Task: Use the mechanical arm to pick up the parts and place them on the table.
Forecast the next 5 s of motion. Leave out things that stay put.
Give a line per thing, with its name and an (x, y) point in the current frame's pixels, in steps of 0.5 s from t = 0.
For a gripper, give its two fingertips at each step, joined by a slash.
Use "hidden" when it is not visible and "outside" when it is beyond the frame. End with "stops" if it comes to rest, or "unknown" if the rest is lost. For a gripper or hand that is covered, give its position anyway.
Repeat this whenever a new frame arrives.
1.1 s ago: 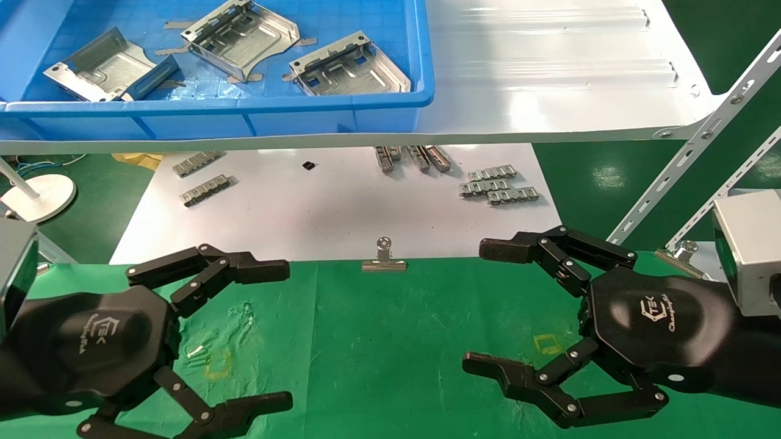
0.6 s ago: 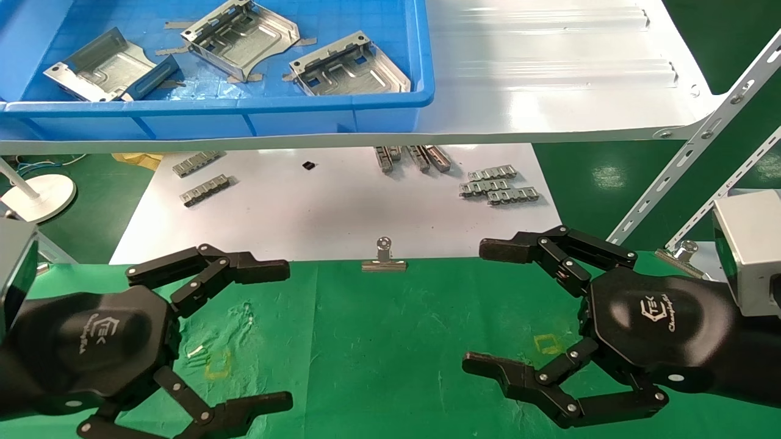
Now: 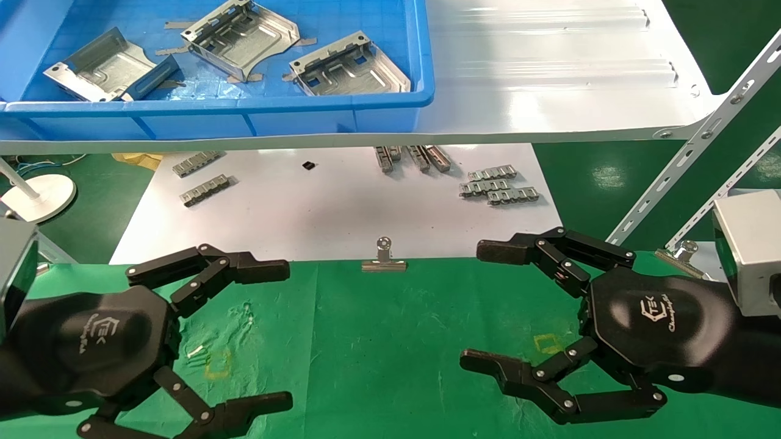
silver stamped metal bracket: (240, 37) (240, 37) (240, 37) (240, 37) (240, 37) (240, 37) (240, 37) (240, 37) (238, 30) (246, 26) (284, 104)
robot's left gripper: (288, 384)/(285, 276) (288, 384)/(285, 276) (288, 384)/(285, 276) (290, 366)/(285, 258) (295, 118)/(264, 47) outside (250, 8)/outside (250, 14)/outside (240, 14)/(224, 4) outside (299, 27)/(296, 16)
robot's right gripper: (470, 358)/(478, 247) (462, 342)/(469, 257) (453, 314)/(457, 277) (452, 299)/(453, 290) (452, 297)/(453, 291) (452, 297)/(453, 291) (452, 297)/(453, 291) (452, 305)/(454, 284) (457, 329)/(463, 265) (467, 352)/(475, 250) (472, 360)/(480, 246)

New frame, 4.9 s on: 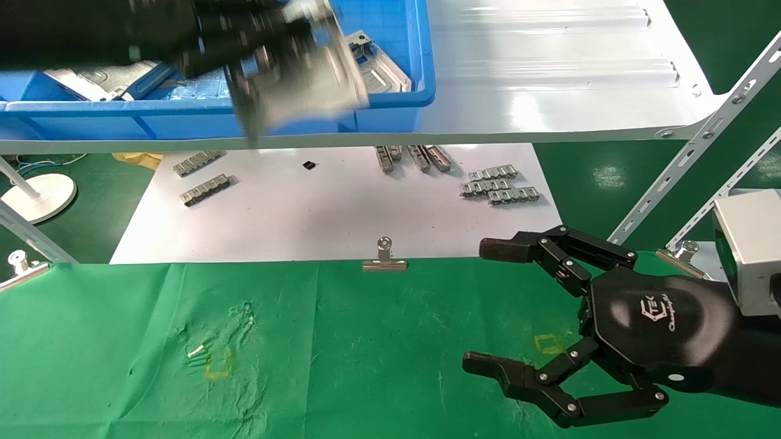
silver stamped metal bracket: (290, 66) (256, 256) (201, 327) (206, 356) (214, 357) stops
robot's left gripper: outside (276, 179)/(275, 167) (229, 283)/(229, 274) (230, 319)/(230, 310) (243, 306)/(242, 285) (247, 304)/(241, 260) (258, 309)/(249, 251) (275, 309)/(264, 244) (284, 319)/(273, 244) (288, 358)/(282, 263) unknown

